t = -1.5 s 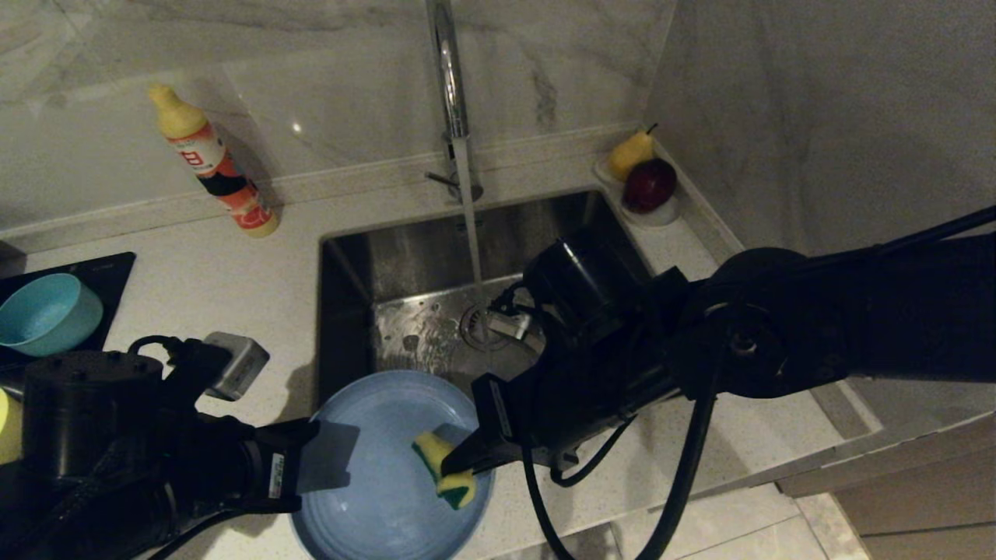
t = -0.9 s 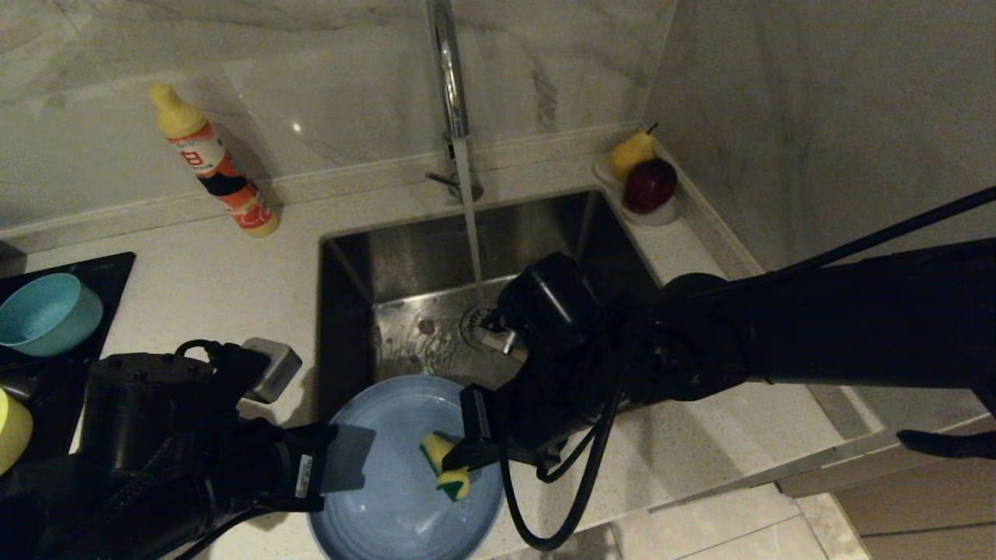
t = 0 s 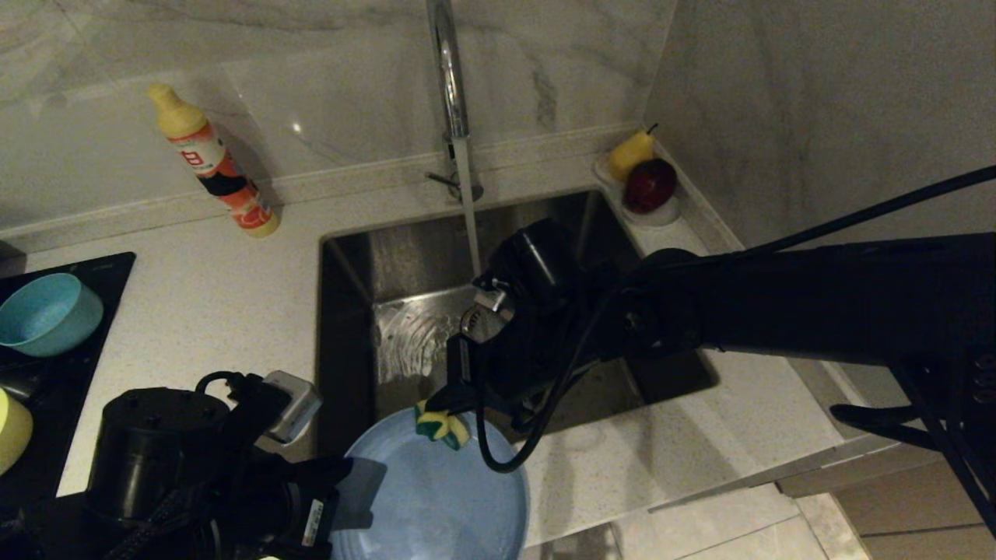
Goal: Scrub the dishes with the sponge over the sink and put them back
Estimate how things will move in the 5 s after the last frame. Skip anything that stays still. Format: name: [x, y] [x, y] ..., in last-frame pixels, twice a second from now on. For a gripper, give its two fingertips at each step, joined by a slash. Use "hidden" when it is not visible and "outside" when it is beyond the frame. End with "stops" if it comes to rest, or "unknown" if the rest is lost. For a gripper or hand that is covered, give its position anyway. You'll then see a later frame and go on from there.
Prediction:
blue plate: [430, 504] [431, 491] [433, 477] [434, 468] stops
yellow and green sponge: [442, 423] [451, 421] [461, 420] [474, 410] [501, 365] [464, 415] [434, 478] [413, 512] [418, 491] [456, 442] [490, 443]
robot's left gripper: [345, 464]/[346, 464] [355, 444]/[356, 445] [354, 433]/[355, 434] [351, 433]/[352, 433] [348, 447]/[349, 447] stops
robot's right gripper: [418, 416]/[419, 416] [406, 415]/[408, 416] [432, 469]/[433, 469] [481, 417]/[483, 417] [495, 362]/[496, 363] [443, 421]/[445, 421] [423, 500]/[425, 500] [396, 526]/[398, 526] [409, 496]/[411, 497] [460, 437]/[462, 438] [493, 449]/[495, 449]

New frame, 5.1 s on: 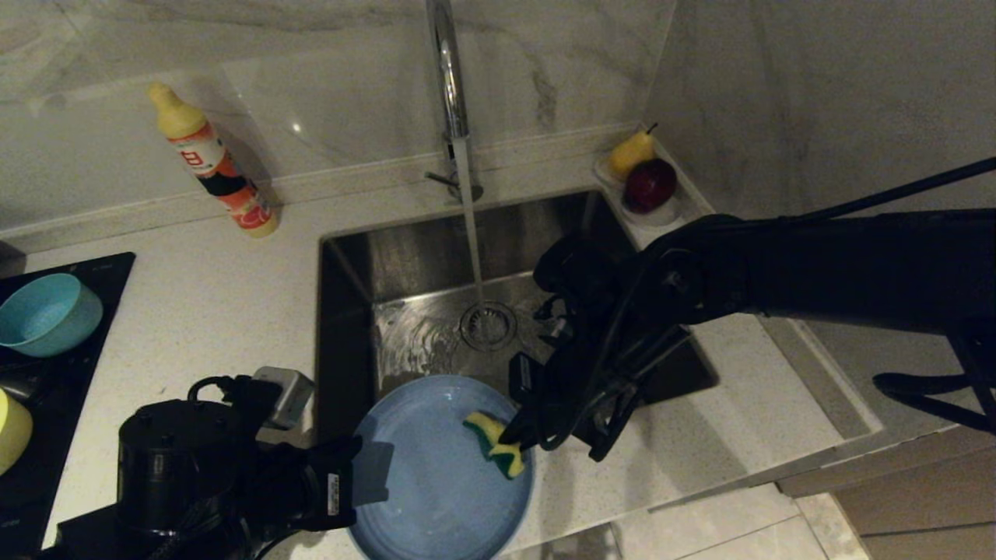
yellow and green sponge: [495, 443] [457, 474] [422, 503] [412, 513] [449, 506] [502, 450] [492, 459] [473, 477] [431, 511] [414, 529] [420, 531]
robot's right gripper: [493, 456]/[494, 457] [449, 508]/[451, 509] [407, 516]/[409, 516] [397, 523]/[399, 524] [449, 523]/[451, 523] [505, 460]/[507, 461] [504, 446]/[506, 447] [466, 486]/[468, 487] [423, 525]/[425, 525] [403, 550]/[405, 550] [410, 555]/[413, 556]

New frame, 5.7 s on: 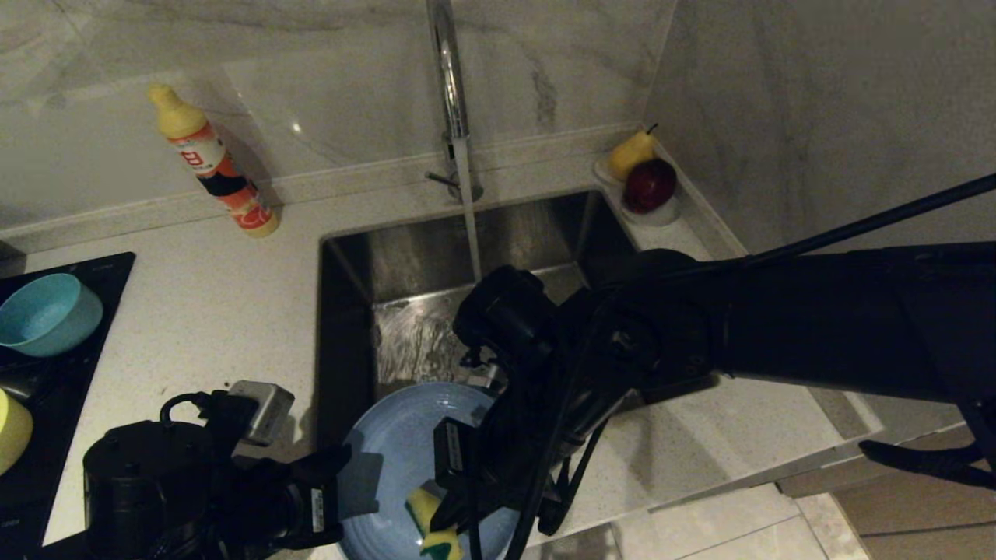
yellow and green sponge: [434, 526] [452, 516] [470, 507] [436, 514] [404, 533] [406, 550] [445, 548] [434, 533] [401, 537] [424, 521] [465, 490]
robot's right gripper: [424, 544]/[426, 544] [455, 532]/[457, 533] [461, 518]/[463, 519] [425, 526]/[427, 527] outside outside outside [425, 553]/[427, 554] [387, 558]/[389, 558] [426, 542]/[427, 543] [452, 515]/[454, 516]

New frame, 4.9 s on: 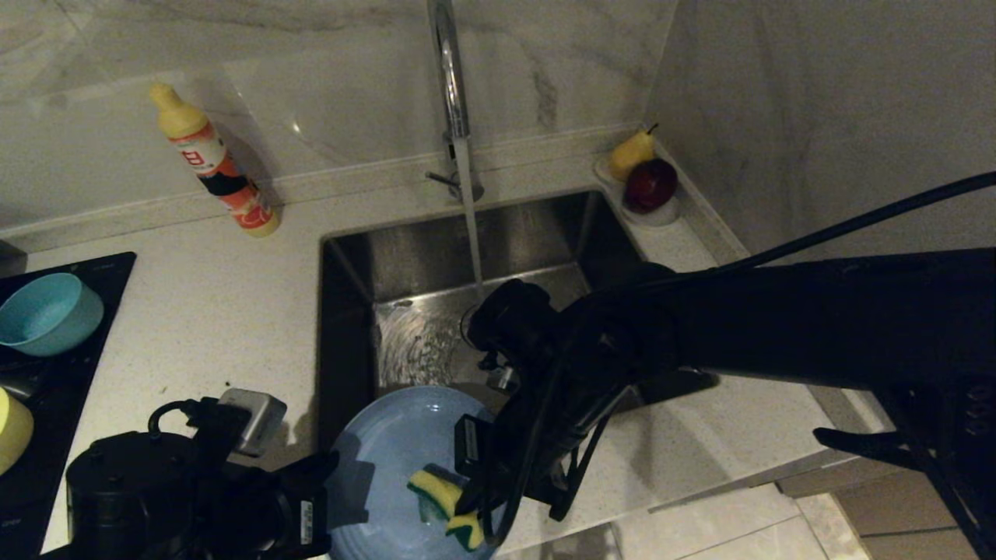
blue plate: [416, 479] [415, 482] [414, 485] [409, 493] [404, 503] [400, 510] [402, 508] [403, 506] [407, 494] [414, 455] [422, 416]
yellow and green sponge: [447, 507] [515, 443] [584, 379] [624, 378] [660, 388] [689, 397] [687, 407] [685, 417] [688, 426] [706, 430] [725, 433]
robot's left gripper: [330, 458]/[331, 458] [328, 465]/[329, 466] [324, 462]/[325, 462] [312, 500]/[313, 500] [299, 491]/[320, 495] [286, 493]/[347, 493] [302, 496]/[374, 491] [305, 496]/[375, 494] [334, 495]/[340, 496] [331, 496]/[333, 496] [331, 433]/[332, 432]
robot's right gripper: [450, 524]/[452, 525] [460, 486]/[462, 486] [569, 385]/[571, 387] [693, 345]/[694, 347] [704, 377]/[705, 379] [694, 403]/[695, 404] [684, 412]/[685, 414] [681, 424]/[682, 426] [687, 431]/[688, 433] [687, 436]/[688, 437] [715, 438]/[716, 440]

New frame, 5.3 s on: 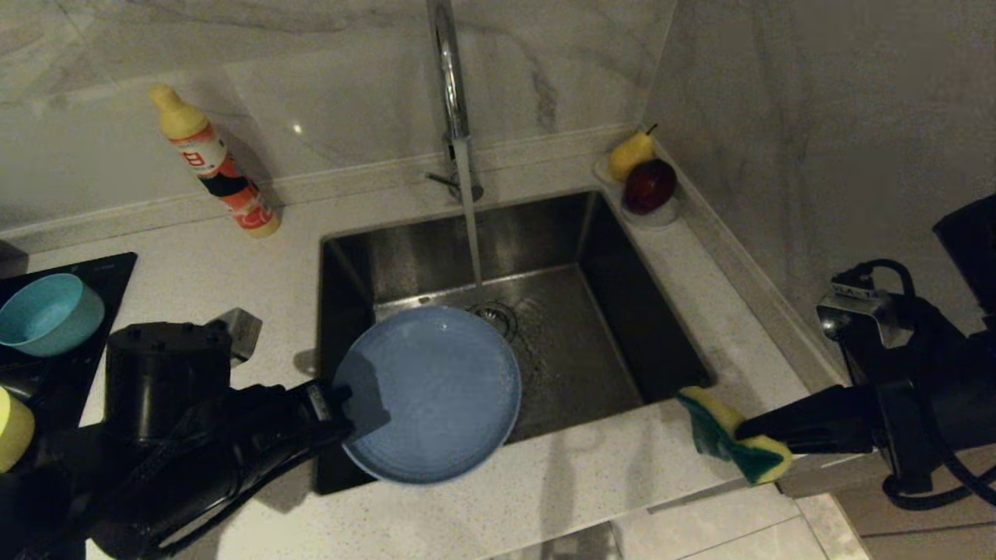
blue plate: [426, 395] [462, 365] [496, 338] [503, 328] [499, 328] [457, 325] [416, 321] [371, 307] [341, 280] [331, 282] [314, 290]
yellow and green sponge: [735, 436] [755, 462] [770, 481] [770, 482] [770, 489] [769, 489] [767, 490] [762, 490] [752, 494] stops
robot's left gripper: [342, 395]/[343, 395] [384, 356]/[385, 356] [422, 344]/[423, 344] [434, 332]/[435, 332] [438, 338]/[438, 337] [431, 347]/[432, 346] [370, 330]/[371, 330] [295, 296]/[296, 296] [256, 273]/[258, 273] [246, 266]/[247, 266] [238, 290]/[240, 290]
robot's right gripper: [738, 441]/[739, 443] [773, 477]/[774, 479] [777, 489]/[778, 491] [778, 498]/[779, 499] [777, 499]/[778, 501] [775, 504]/[776, 506] [770, 506]/[770, 508] [768, 498]/[769, 500] [757, 500]/[758, 502] stops

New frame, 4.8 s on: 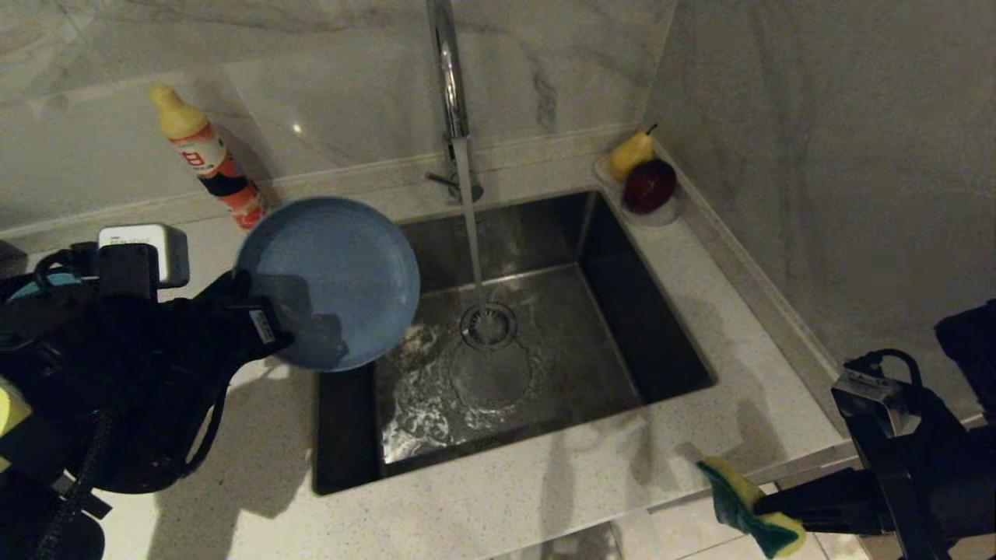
blue plate: [325, 283] [292, 305] [182, 381] [177, 378] [171, 374] stops
yellow and green sponge: [750, 507] [753, 481] [769, 462] [766, 472] [763, 482] [761, 490] [760, 491] [753, 489] [753, 498] [761, 495] [777, 501]
robot's left gripper: [238, 277]/[239, 277] [189, 303]/[191, 303] [71, 401]/[73, 400] [86, 407]/[87, 406] [83, 412]/[84, 411] [62, 425]/[112, 390] [99, 331]/[166, 292] [72, 255]/[148, 221] [40, 376]/[100, 395] [57, 466]/[168, 533] [68, 552]/outside
robot's right gripper: [757, 515]/[757, 516] [755, 488]/[756, 489] [773, 468]/[774, 470] [767, 477]/[768, 479] [765, 485]/[766, 487] [767, 499]/[767, 500] [765, 501]/[766, 503] [758, 494]/[759, 496] [759, 507]/[760, 508] [765, 505]/[766, 506] [783, 511]/[784, 512]

